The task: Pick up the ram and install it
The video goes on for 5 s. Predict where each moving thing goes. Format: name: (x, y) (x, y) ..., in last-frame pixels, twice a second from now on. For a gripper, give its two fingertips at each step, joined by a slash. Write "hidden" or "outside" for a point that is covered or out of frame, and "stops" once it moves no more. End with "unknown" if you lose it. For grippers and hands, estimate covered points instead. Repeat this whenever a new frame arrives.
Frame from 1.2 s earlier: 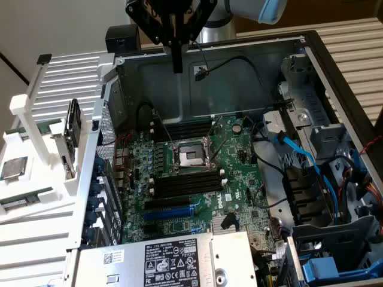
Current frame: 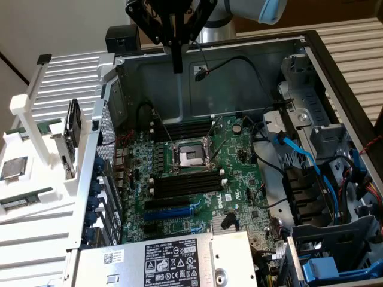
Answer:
black two-finger gripper: (176, 72)/(180, 72) (170, 73)/(174, 73) (158, 75)/(163, 74) (134, 78)/(138, 78) (113, 81)/(117, 80) (96, 83)/(101, 82) (80, 84)/(84, 84) (64, 86)/(68, 85) (45, 90)/(50, 89) (27, 94)/(31, 92) outside

